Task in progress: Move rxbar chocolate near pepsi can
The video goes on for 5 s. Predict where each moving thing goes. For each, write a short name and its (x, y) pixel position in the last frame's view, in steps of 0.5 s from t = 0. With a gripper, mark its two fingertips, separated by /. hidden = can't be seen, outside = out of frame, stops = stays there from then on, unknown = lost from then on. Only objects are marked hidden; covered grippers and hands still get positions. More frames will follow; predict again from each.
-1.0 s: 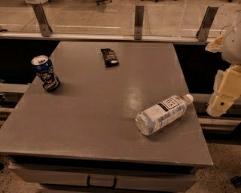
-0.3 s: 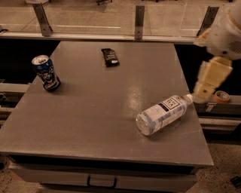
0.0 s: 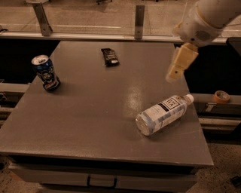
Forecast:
black rxbar chocolate bar: (110, 57) (110, 57) (110, 57) (110, 57) (110, 57) (110, 57) (110, 57) (109, 58) (108, 60) (108, 56) (105, 47)
robot gripper with yellow fingers: (169, 80)/(174, 32) (149, 71)/(157, 30) (143, 72)/(154, 32) (130, 70)/(142, 36) (116, 68)/(130, 39) (106, 66)/(120, 42) (103, 63)/(114, 46) (101, 60)/(109, 49) (104, 57)/(106, 53) (104, 52)/(106, 48) (101, 44)/(103, 40)

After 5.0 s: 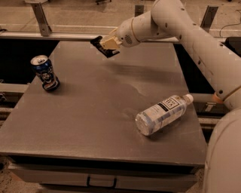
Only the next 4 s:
black rxbar chocolate bar: (105, 47) (101, 52) (93, 59) (82, 67) (72, 75) (71, 79) (72, 84) stops
blue pepsi can: (46, 73) (46, 73) (46, 73) (46, 73) (46, 73) (43, 74) (38, 75) stops
robot gripper with yellow fingers: (101, 44)/(103, 40) (97, 49)/(99, 45) (88, 56)/(91, 52) (78, 63)/(80, 59) (67, 71)/(70, 67) (65, 76)/(70, 66) (63, 86)/(75, 57) (83, 74)/(100, 38) (110, 54)/(128, 12)

